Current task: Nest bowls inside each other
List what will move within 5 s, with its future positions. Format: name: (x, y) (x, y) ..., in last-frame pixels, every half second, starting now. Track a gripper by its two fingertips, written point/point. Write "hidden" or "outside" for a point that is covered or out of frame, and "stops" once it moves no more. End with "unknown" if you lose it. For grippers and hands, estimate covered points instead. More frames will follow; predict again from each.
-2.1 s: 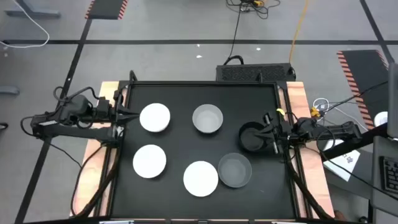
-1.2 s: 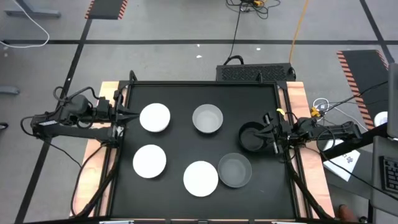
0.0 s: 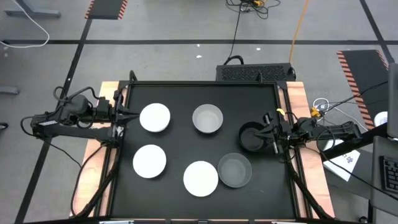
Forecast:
left gripper: (140, 114)/(140, 116) (140, 114)/(140, 116) (140, 114)/(140, 116) (140, 114)/(140, 116) (141, 109)/(141, 111) (148, 97)/(148, 99) (156, 89)/(156, 91) (157, 87)/(157, 89) (159, 85)/(159, 89) (161, 83)/(162, 90) (162, 79)/(164, 91)
right gripper: (254, 133)/(254, 135) (254, 133)/(254, 135) (254, 133)/(254, 135) (254, 133)/(254, 135) (256, 126)/(256, 128) (252, 118)/(252, 119) (248, 114)/(248, 116) (248, 113)/(248, 114) (246, 110)/(246, 112) (243, 105)/(243, 109) (243, 100)/(241, 105)

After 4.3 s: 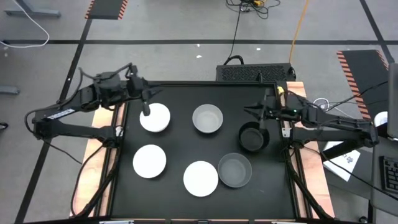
left gripper: (161, 85)/(162, 90) (162, 81)/(163, 91) (163, 77)/(165, 91) (163, 75)/(166, 91) (161, 75)/(165, 91) (161, 77)/(165, 93) (162, 78)/(165, 94) (162, 80)/(165, 96) stops
right gripper: (243, 107)/(243, 110) (243, 102)/(242, 106) (244, 97)/(241, 102) (242, 93)/(238, 98) (236, 94)/(232, 99) (233, 96)/(229, 101) (231, 97)/(228, 103) (234, 103)/(231, 108) (245, 112)/(241, 116) (252, 117)/(247, 121) (254, 121)/(248, 125)

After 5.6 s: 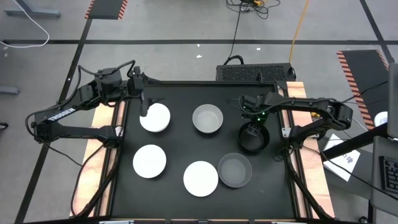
right gripper: (252, 122)/(247, 126) (252, 122)/(246, 126) (252, 121)/(247, 124) (252, 118)/(246, 122) (254, 119)/(248, 122) (256, 121)/(250, 123) (260, 123)/(252, 126) (261, 124)/(254, 127) (261, 124)/(254, 127) (259, 125)/(256, 127) (257, 124)/(255, 125)

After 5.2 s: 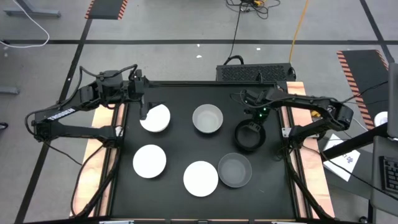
black bowl: (250, 135) (249, 128) (245, 124) (236, 119) (226, 113) (219, 109) (212, 108) (211, 112) (212, 114) (212, 115) (213, 118)
right gripper: (256, 123)/(254, 124) (255, 116)/(253, 117) (251, 112)/(249, 113) (241, 107)/(239, 108) (231, 101)/(229, 102) (224, 97)/(222, 98) (218, 97)/(217, 98) (216, 100)/(214, 101) (216, 102)/(214, 104) (216, 103)/(214, 105) (217, 106)/(215, 107)

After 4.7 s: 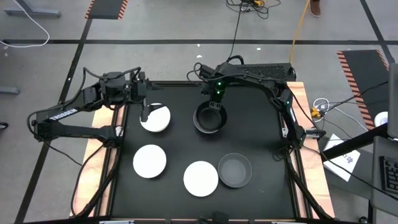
black bowl: (211, 116) (215, 119) (216, 119) (217, 120) (217, 121) (215, 122) stops
light gray bowl: (209, 119) (213, 121) (215, 121) (217, 121) (217, 123) (215, 123) stops
left gripper: (165, 89)/(166, 105) (165, 89)/(166, 105) (165, 89)/(166, 105) (165, 89)/(166, 105) (165, 89)/(166, 105) (165, 89)/(166, 105) (165, 89)/(167, 106) (165, 89)/(166, 105) (161, 88)/(164, 105) (153, 90)/(156, 107) (148, 92)/(152, 108)
right gripper: (216, 104)/(214, 105) (218, 107)/(216, 108) (218, 107)/(216, 109) (219, 108)/(217, 110) (219, 110)/(217, 111) (218, 110)/(216, 111) (219, 110)/(214, 113) (217, 108)/(211, 112) (207, 107)/(200, 112) (212, 102)/(207, 108) (224, 104)/(222, 110)

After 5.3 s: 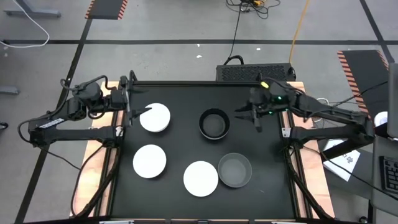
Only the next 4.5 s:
left gripper: (149, 91)/(152, 108) (149, 91)/(153, 107) (148, 89)/(153, 105) (146, 86)/(152, 101) (143, 85)/(152, 95) (144, 91)/(154, 95) (142, 100)/(153, 104) (141, 105)/(152, 110) (144, 104)/(153, 110) (146, 102)/(154, 109)
right gripper: (234, 111)/(234, 117) (240, 117)/(241, 123) (245, 122)/(246, 128) (249, 125)/(249, 130) (250, 126)/(250, 131) stops

